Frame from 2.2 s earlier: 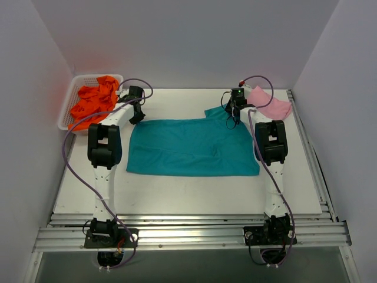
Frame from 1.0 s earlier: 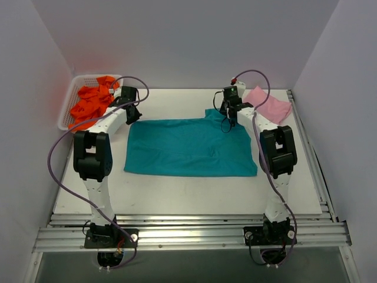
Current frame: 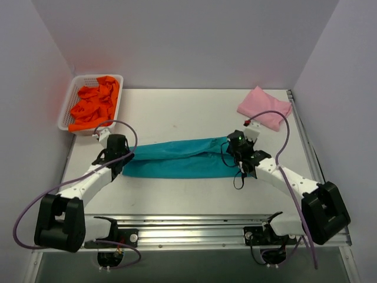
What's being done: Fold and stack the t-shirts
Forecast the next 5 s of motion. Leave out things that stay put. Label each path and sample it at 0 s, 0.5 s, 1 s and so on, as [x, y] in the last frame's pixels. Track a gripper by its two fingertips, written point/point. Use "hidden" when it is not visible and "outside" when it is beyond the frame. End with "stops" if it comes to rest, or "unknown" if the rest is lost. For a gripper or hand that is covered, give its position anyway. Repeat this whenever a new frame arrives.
teal t-shirt: [190, 159] [190, 159] [190, 159] [190, 159] [191, 158] [193, 156] [193, 153] [190, 151] [189, 153] [190, 157] [190, 160]
robot's left gripper: [126, 156]/[130, 152] [116, 160]/[129, 146] [121, 156]/[133, 144] [122, 161]/[132, 149] [125, 155]/[133, 146] [130, 146]/[132, 144] [133, 127]/[133, 127] [130, 120]/[135, 115] [127, 120]/[133, 113] [125, 119]/[130, 112] [135, 118]/[142, 112]
robot's right gripper: [234, 146]/[240, 148] [227, 143]/[246, 152] [220, 141]/[235, 147] [221, 142]/[237, 148] [223, 141]/[238, 147] [224, 144]/[238, 149] [223, 143]/[236, 147] [223, 145]/[235, 149] [215, 152]/[221, 153] [210, 170]/[215, 171] [209, 168]/[222, 172]

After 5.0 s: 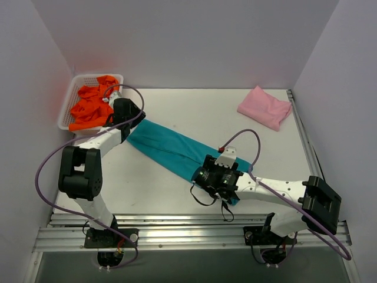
teal t-shirt: [190, 160] [192, 162] [190, 148] [198, 148] [213, 161] [212, 159] [212, 158] [212, 158] [212, 158] [212, 158] [208, 156]
robot's left gripper: [137, 119]/[144, 112] [155, 135]/[157, 134] [159, 145]/[159, 144] [179, 162]/[180, 161] [204, 180]/[206, 179] [191, 145]/[209, 142] [180, 93]/[193, 92] [196, 110]/[208, 109] [199, 117]/[212, 114] [202, 119]/[208, 117] [205, 119]/[205, 119]
robot's right gripper: [209, 169]/[223, 173] [215, 176]/[215, 176] [213, 150]/[213, 150] [203, 112]/[203, 112] [194, 107]/[194, 107] [184, 79]/[203, 79] [242, 87]/[264, 97] [254, 110]/[275, 121] [264, 118]/[285, 129] [269, 124]/[289, 135] [268, 127]/[288, 138]

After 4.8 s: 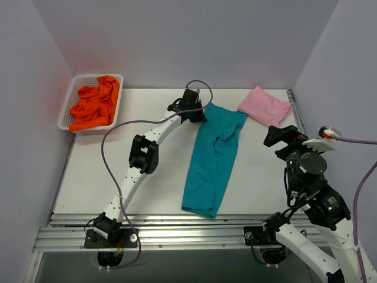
teal t-shirt: [212, 159] [200, 149] [190, 139] [190, 139] [190, 139] [190, 139] [189, 140] [185, 145] [183, 149] [184, 147] [184, 153]
robot's left gripper: [206, 119]/[206, 119] [182, 112]/[182, 112] [167, 107]/[178, 99] [154, 98]/[171, 92] [162, 176]/[181, 173] [171, 185]/[188, 180] [182, 184]/[188, 182] [170, 190]/[170, 190] [164, 194]/[164, 194] [167, 193]/[167, 193] [164, 199]/[164, 199]
robot's right gripper: [269, 126]/[289, 137] [258, 130]/[278, 140] [251, 129]/[272, 139] [236, 145]/[256, 152] [226, 159]/[245, 165] [222, 163]/[241, 168] [219, 165]/[238, 170] [210, 172]/[229, 176] [190, 198]/[202, 198] [197, 198]/[197, 198] [201, 204]/[201, 204]

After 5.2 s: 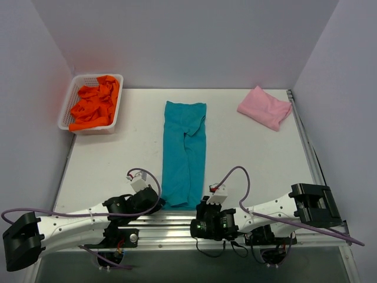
teal t-shirt: [184, 155] [184, 146] [185, 138] [183, 137] [183, 126] [186, 123] [188, 123] [190, 126] [195, 133] [198, 137] [199, 137]
robot's left gripper: [164, 201]/[164, 201] [170, 180]/[170, 180] [166, 155]/[166, 155] [169, 140]/[169, 140] [169, 120]/[182, 112] [153, 113]/[168, 105] [145, 147]/[160, 139] [144, 144]/[159, 135] [141, 153]/[156, 144] [156, 175]/[172, 167] [166, 170]/[180, 162]
robot's right gripper: [200, 206]/[200, 206] [198, 187]/[198, 187] [204, 156]/[204, 156] [197, 145]/[197, 145] [196, 121]/[213, 127] [199, 128]/[217, 134] [178, 153]/[196, 157] [175, 151]/[188, 154] [191, 158]/[191, 158] [206, 163]/[225, 169] [210, 167]/[228, 174]

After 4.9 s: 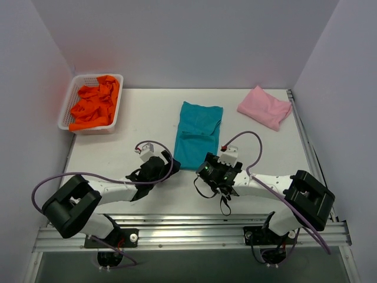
teal t-shirt: [199, 137] [199, 137] [199, 136] [199, 135] [199, 135] [201, 135] [199, 142] [193, 153] [192, 148] [192, 143] [191, 140]
robot's left gripper: [165, 172]/[179, 164] [173, 164]/[182, 158] [173, 164]/[180, 158] [174, 162]/[181, 157] [174, 161]/[180, 157] [178, 159]/[178, 158] [180, 167]/[180, 167] [176, 179]/[176, 179] [171, 157]/[171, 157] [170, 142]/[170, 142] [157, 111]/[168, 99]
robot's right gripper: [210, 167]/[229, 173] [208, 170]/[222, 174] [210, 168]/[221, 172] [214, 161]/[225, 166] [212, 162]/[219, 165] [214, 163]/[214, 163] [215, 166]/[215, 166] [214, 179]/[214, 179] [214, 157]/[214, 157] [213, 143]/[213, 143] [218, 105]/[234, 113]

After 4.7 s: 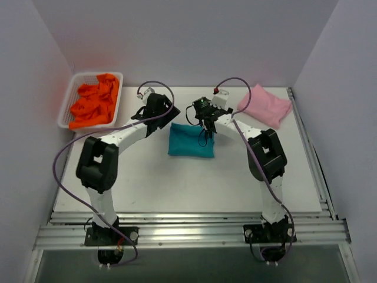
teal t-shirt: [191, 140] [191, 140] [191, 140] [189, 139] [195, 126] [208, 105] [231, 101] [251, 102] [260, 106] stops
pink folded t-shirt: [265, 108] [265, 108] [265, 108] [265, 108] [265, 108] [265, 108] [266, 108] [273, 109] [281, 109] [283, 110] hidden
robot's left gripper: [168, 121]/[179, 112] [157, 105]/[168, 94] [155, 120]/[166, 110] [155, 119]/[166, 109] [154, 127]/[164, 117] [156, 128]/[166, 118] [158, 131]/[167, 122] [159, 131]/[168, 121] [159, 131]/[168, 121] [159, 131]/[168, 121] [146, 113]/[159, 105]
robot's right gripper: [206, 117]/[223, 124] [215, 110]/[232, 118] [203, 137]/[219, 143] [202, 137]/[207, 139] [201, 123]/[201, 123] [216, 93]/[216, 93] [248, 87]/[248, 87] [264, 92]/[264, 92] [278, 106]/[279, 106] [280, 109]/[293, 121] [281, 91]/[296, 106]

